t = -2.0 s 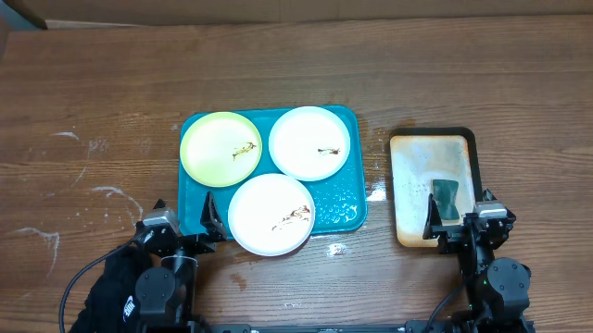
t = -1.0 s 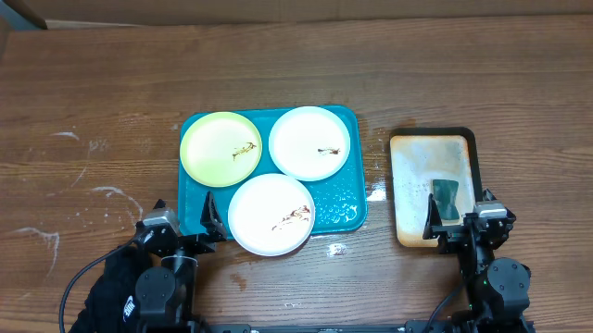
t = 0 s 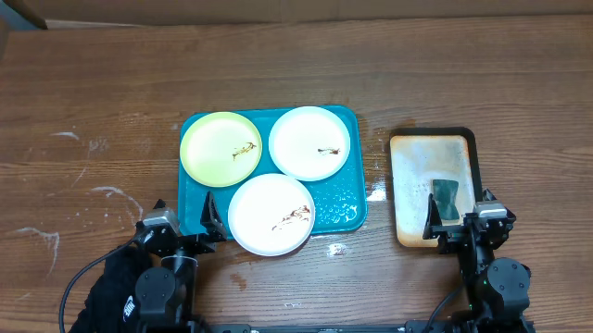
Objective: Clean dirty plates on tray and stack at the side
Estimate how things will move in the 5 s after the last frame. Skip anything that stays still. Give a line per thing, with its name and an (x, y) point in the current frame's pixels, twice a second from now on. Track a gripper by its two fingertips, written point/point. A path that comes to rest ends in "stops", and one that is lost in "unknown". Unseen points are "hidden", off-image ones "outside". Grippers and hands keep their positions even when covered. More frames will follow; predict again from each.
robot's right gripper: (431, 196)/(482, 192) (431, 196)/(482, 192) (431, 196)/(482, 192) (433, 199)/(485, 196) (431, 185)/(482, 182) (406, 162)/(453, 157) (406, 190)/(453, 193) (401, 201)/(445, 208) (402, 208)/(447, 216) (401, 208)/(446, 216) (407, 199)/(454, 206)

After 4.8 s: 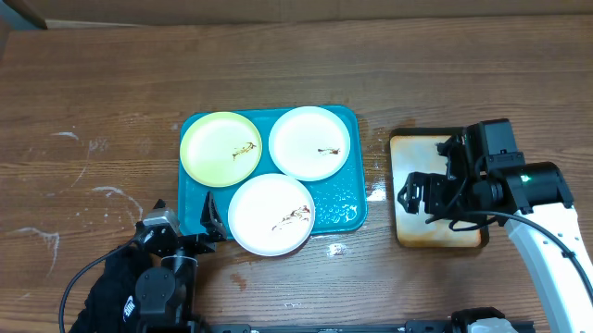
robot's right gripper: (400, 198)/(444, 205) (429, 201)/(480, 214) (418, 193)/(466, 206) (428, 160)/(471, 174) (431, 168)/(476, 178) (419, 201)/(455, 211) (429, 195)/(464, 207) (423, 200)/(454, 211) (441, 196)/(462, 206) (436, 192)/(458, 201) (427, 186)/(458, 193)

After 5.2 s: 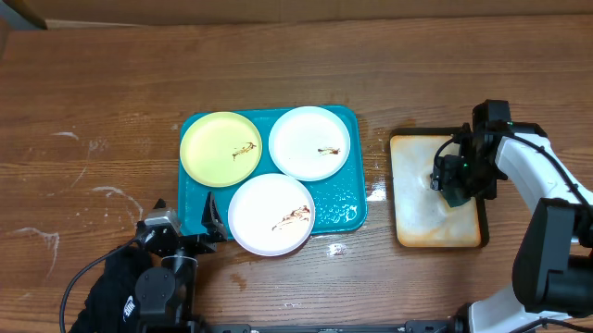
green and yellow sponge: (452, 190) (434, 180) (431, 178) (432, 177) (433, 177) (428, 175) (423, 173) stops
robot's right gripper: (433, 187)/(466, 193) (403, 176)/(442, 179) (414, 173)/(458, 177) (418, 168)/(463, 175) (408, 172)/(450, 165) (406, 181)/(445, 177) (398, 179)/(432, 180) (404, 167)/(439, 169) (404, 170)/(436, 171) (404, 174)/(427, 173) (417, 172)/(420, 172)

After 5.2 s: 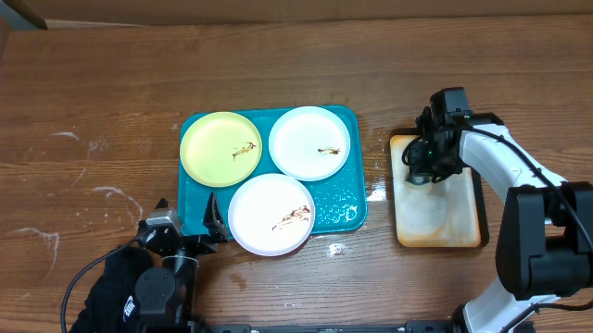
white plate: (309, 143) (309, 143) (309, 143) (309, 143) (309, 143) (309, 143) (309, 143) (309, 143) (309, 143) (312, 149) (315, 155)
pinkish white plate: (271, 215) (271, 215) (271, 215) (271, 215) (271, 215) (271, 215) (271, 215) (271, 215) (271, 215) (266, 221) (259, 228)
robot's left gripper: (165, 200)/(211, 194) (169, 201)/(214, 195) (169, 191)/(214, 180) (209, 178)/(249, 172) (236, 179)/(257, 177) (228, 175)/(250, 173) (248, 125)/(275, 128) (267, 139)/(287, 142) (259, 142)/(279, 142) (265, 149)/(286, 147) (276, 152)/(276, 152)
robot's right gripper: (418, 169)/(419, 169) (419, 169)/(419, 169) (420, 173)/(421, 173) (421, 176)/(421, 176) (430, 162)/(431, 162) (435, 160)/(435, 160) (433, 164)/(434, 164) stops

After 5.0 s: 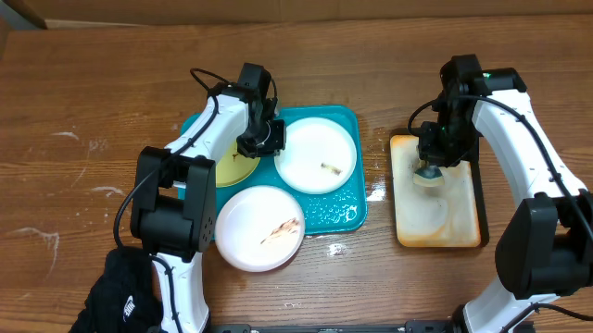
pinkish white plate: (259, 228) (252, 226) (246, 224) (246, 224) (246, 224) (246, 224) (247, 224) stops
green and yellow sponge: (428, 175) (419, 161) (399, 151) (334, 158) (294, 177) (302, 164) (306, 157) (303, 154) (303, 158) (312, 165) hidden
robot's right gripper: (431, 165)/(431, 165) (430, 159)/(430, 159) (401, 148)/(401, 148) (330, 160)/(330, 159) (295, 179)/(295, 179) (306, 162)/(306, 162) (332, 171)/(332, 171) (344, 168)/(344, 168) (301, 162)/(301, 162) (312, 162)/(312, 162) (360, 166)/(360, 166)

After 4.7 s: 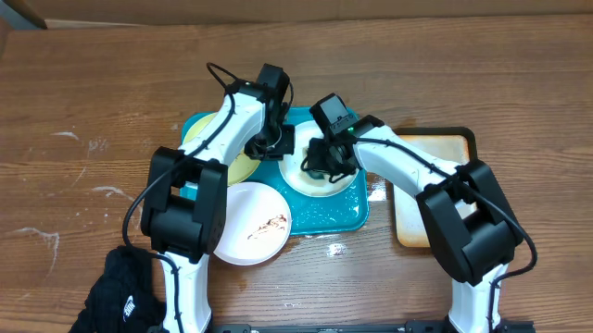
white plate: (320, 158) (325, 160) (321, 161) (325, 160) (328, 160) (323, 158) (322, 152) (302, 122) (286, 128) (281, 125) (282, 112)
green and yellow sponge: (316, 166) hidden hidden hidden hidden (365, 152) (396, 132) (424, 136) (428, 164) (433, 183) (435, 185)
robot's left gripper: (279, 158)/(279, 158) (285, 160)/(285, 160) (280, 160)/(280, 160) (282, 157)/(282, 157) (283, 158)/(283, 158) (282, 157)/(282, 157) (281, 148)/(282, 148) (264, 114)/(264, 114) (257, 122)/(257, 122) (257, 110)/(257, 110) (265, 100)/(265, 100)
robot's right gripper: (326, 168)/(326, 168) (365, 166)/(366, 166) (355, 118)/(355, 118) (319, 150)/(319, 150) (356, 167)/(357, 167) (373, 141)/(373, 141) (410, 122)/(410, 122) (434, 130)/(434, 130) (431, 166)/(431, 166) (448, 181)/(448, 181) (444, 179)/(444, 179)

